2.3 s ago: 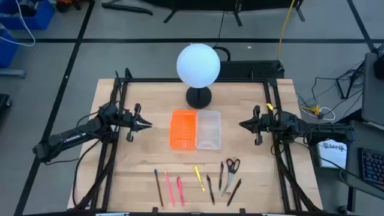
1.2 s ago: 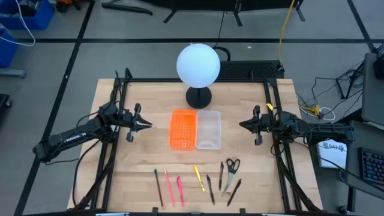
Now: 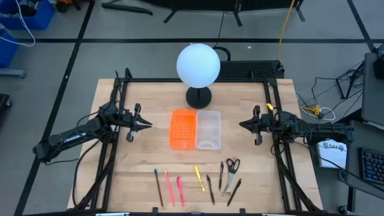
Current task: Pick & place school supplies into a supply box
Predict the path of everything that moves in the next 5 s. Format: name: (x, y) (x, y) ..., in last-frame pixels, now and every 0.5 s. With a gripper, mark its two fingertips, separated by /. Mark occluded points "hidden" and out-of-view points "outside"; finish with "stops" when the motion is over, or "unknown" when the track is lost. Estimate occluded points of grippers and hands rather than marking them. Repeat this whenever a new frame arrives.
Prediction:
robot's left gripper: (152, 124)/(152, 126) (152, 124)/(152, 126) (152, 124)/(152, 126) (152, 124)/(152, 126) (153, 120)/(152, 122) (153, 117)/(153, 118) (154, 119)/(154, 120) (155, 136)/(155, 137) (155, 146)/(156, 147) (160, 174)/(161, 175) (159, 181)/(161, 182)

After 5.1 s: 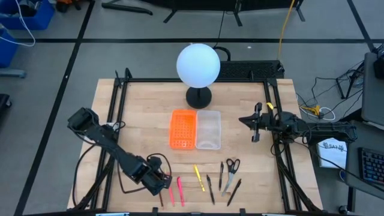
brown pencil with blue eraser: (159, 188) (159, 188) (159, 188) (159, 188) (159, 188) (159, 188) (158, 186) (171, 173) (201, 139) (203, 132) (205, 126)
robot's left gripper: (160, 181)/(162, 181) (154, 174)/(162, 175) (149, 170)/(158, 171) (152, 172)/(160, 173) (153, 172)/(161, 173) (154, 171)/(159, 172) (157, 172)/(158, 173) (176, 155)/(177, 155) (203, 119)/(203, 119) (210, 111)/(210, 111) (207, 113)/(207, 113)

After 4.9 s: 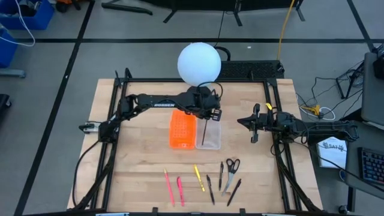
brown pencil with blue eraser: (205, 126) (203, 125) (202, 128) (201, 131) (201, 134) (200, 137) (204, 138) (208, 141) stops
clear supply box with orange lid: (195, 130) (195, 130) (194, 130) (194, 133) (194, 135) (193, 138) stops
robot's left gripper: (207, 114)/(208, 114) (205, 112)/(205, 112) (204, 115)/(204, 116) (204, 118)/(205, 119) (206, 122)/(207, 122) (203, 124)/(210, 126) (204, 126)/(212, 129) (203, 120)/(209, 125) (178, 122)/(178, 122) (173, 130)/(173, 130) (165, 127)/(165, 127)

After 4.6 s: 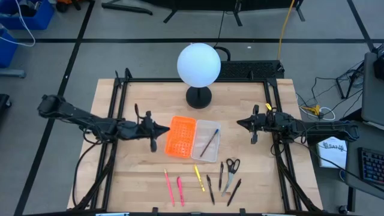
black pen: (235, 192) (235, 192) (235, 192) (235, 192) (235, 192) (235, 192) (235, 192) (235, 192) (235, 192) (237, 192) (244, 194)
robot's left gripper: (170, 128)/(170, 128) (165, 126)/(165, 127) (164, 123)/(164, 123) stops
robot's right gripper: (237, 123)/(237, 123) (238, 121)/(238, 121) (232, 125)/(232, 125) (219, 136)/(219, 136) (230, 148)/(230, 148) (235, 153)/(238, 152) (230, 159)/(233, 158) (230, 161)/(236, 161) (232, 163)/(238, 164) (236, 159)/(241, 158) (238, 154)/(240, 153)

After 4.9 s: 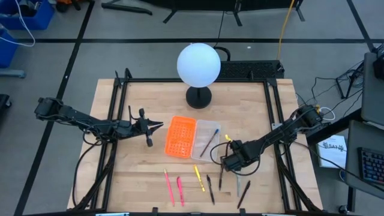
black-handled scissors: (238, 175) (228, 160) (218, 146) (209, 133) (210, 135) (210, 138) stops
robot's right gripper: (239, 156)/(241, 156) (234, 146)/(236, 146) (215, 128)/(216, 128) (203, 121)/(205, 120) (207, 126)/(209, 126) (208, 125)/(209, 125) (205, 126)/(210, 126) (207, 125)/(212, 123) (223, 166)/(226, 165) (242, 201)/(242, 201) (242, 197)/(243, 196)

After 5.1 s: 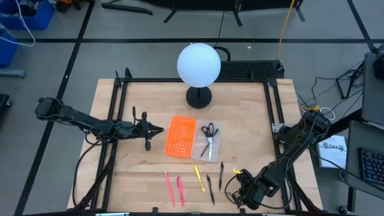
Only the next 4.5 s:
black pen: (244, 194) (244, 194) (244, 194) (244, 194) (244, 194) (244, 194) (245, 195) (245, 193) (237, 180) (227, 157)
robot's right gripper: (242, 197)/(243, 196) (235, 185)/(235, 185) (239, 185)/(239, 185) (243, 187)/(242, 187) (248, 197)/(241, 192) (247, 200)/(241, 195) (246, 196)/(241, 192) (245, 191)/(244, 191) (238, 180)/(238, 180) (227, 156)/(226, 156)

